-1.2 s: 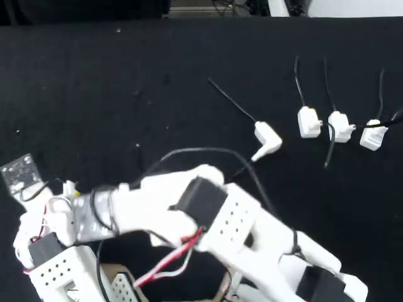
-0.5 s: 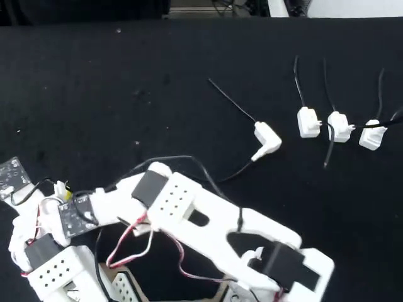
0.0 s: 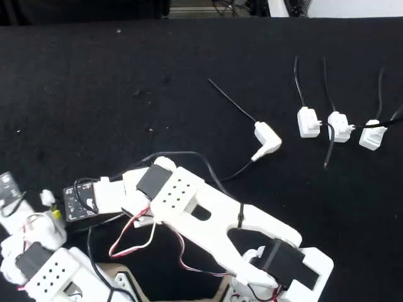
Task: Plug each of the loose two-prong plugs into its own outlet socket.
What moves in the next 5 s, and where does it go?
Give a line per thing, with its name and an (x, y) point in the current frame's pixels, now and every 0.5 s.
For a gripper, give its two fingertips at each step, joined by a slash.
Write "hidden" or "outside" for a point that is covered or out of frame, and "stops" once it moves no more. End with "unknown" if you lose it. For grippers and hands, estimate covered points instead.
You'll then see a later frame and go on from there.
left gripper: (48, 194)/(43, 202) (37, 209)/(33, 216) (39, 210)/(34, 217) (41, 201)/(37, 210) (57, 191)/(51, 197) (58, 189)/(52, 196) (58, 189)/(52, 196) (72, 172)/(62, 177) (87, 179)/(78, 183) (103, 185)/(94, 188) (110, 189)/(102, 191)
right gripper: (139, 212)/(137, 199) (145, 207)/(141, 195) (153, 197)/(150, 186) (173, 163)/(181, 155) (211, 128)/(222, 125) (221, 125)/(233, 122) (224, 120)/(241, 116) (236, 119)/(254, 116) (237, 149)/(254, 146) (238, 179)/(254, 176) (239, 191)/(255, 188)

